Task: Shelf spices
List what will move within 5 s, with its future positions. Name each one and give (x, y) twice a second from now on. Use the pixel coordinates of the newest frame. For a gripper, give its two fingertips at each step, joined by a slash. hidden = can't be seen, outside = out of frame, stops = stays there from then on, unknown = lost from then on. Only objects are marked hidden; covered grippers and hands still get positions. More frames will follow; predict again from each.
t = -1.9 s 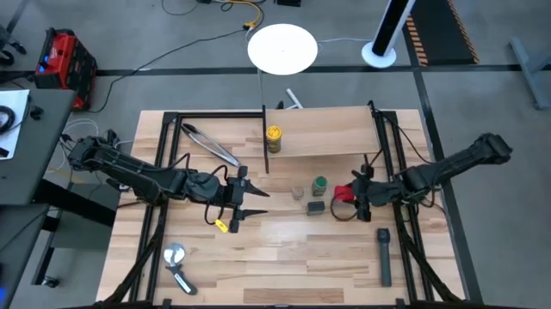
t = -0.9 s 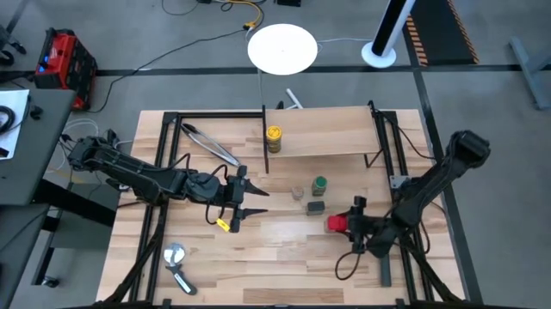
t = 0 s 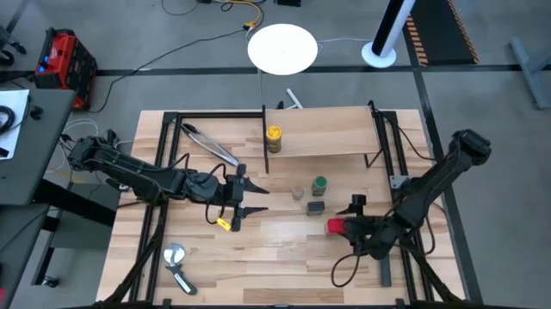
yellow-lidded spice jar: (274, 139) (274, 139) (274, 139) (274, 139) (274, 139) (274, 139) (274, 147) (275, 167) (276, 187) (278, 196) (275, 199)
left gripper: (269, 192)/(269, 208) (263, 159)/(268, 173) (263, 141)/(266, 155) (265, 134)/(268, 150) (268, 131)/(273, 148) (273, 130)/(281, 145) (276, 137)/(286, 151) (278, 159)/(286, 173) (280, 180)/(287, 195) (282, 190)/(289, 204) (279, 193)/(288, 206)
right gripper: (335, 214)/(334, 233) (333, 194)/(332, 214) (331, 181)/(328, 201) (330, 177)/(327, 196) (330, 176)/(326, 195) (330, 176)/(326, 195) (329, 175)/(326, 194) (329, 172)/(325, 191) stops

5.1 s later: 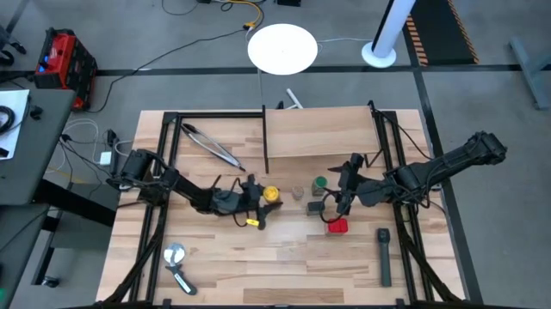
left gripper: (275, 190)/(283, 203) (274, 191)/(282, 204) (274, 192)/(281, 205) (274, 192)/(281, 206) (276, 189)/(282, 209) (275, 187)/(277, 209) (271, 180)/(270, 203) (267, 173)/(264, 198) (247, 166)/(245, 190) (222, 167)/(219, 191) (216, 169)/(214, 191)
right gripper: (327, 169)/(323, 188) (327, 167)/(323, 186) (327, 168)/(323, 187) (327, 167)/(323, 186) (327, 167)/(323, 186) (325, 167)/(321, 186) (316, 167)/(314, 187) (307, 166)/(307, 187) (324, 156)/(324, 178) (361, 146)/(362, 169) (381, 143)/(382, 165)

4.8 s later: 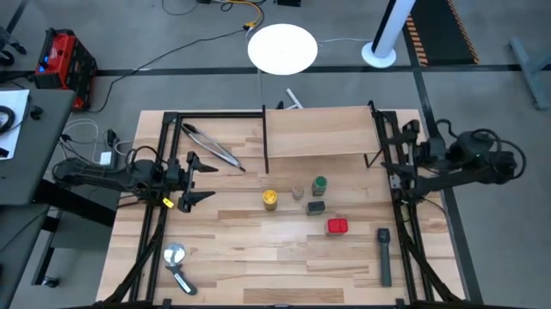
left gripper: (219, 170)/(216, 192) (212, 167)/(210, 188) (214, 169)/(213, 190) (217, 172)/(217, 193) (218, 175)/(217, 197) (214, 175)/(211, 198) (215, 178)/(211, 199) (218, 182)/(214, 202) stops
right gripper: (380, 142)/(381, 164) (382, 145)/(383, 166) (367, 151)/(366, 171) (353, 160)/(352, 178) (346, 167)/(345, 184) stops

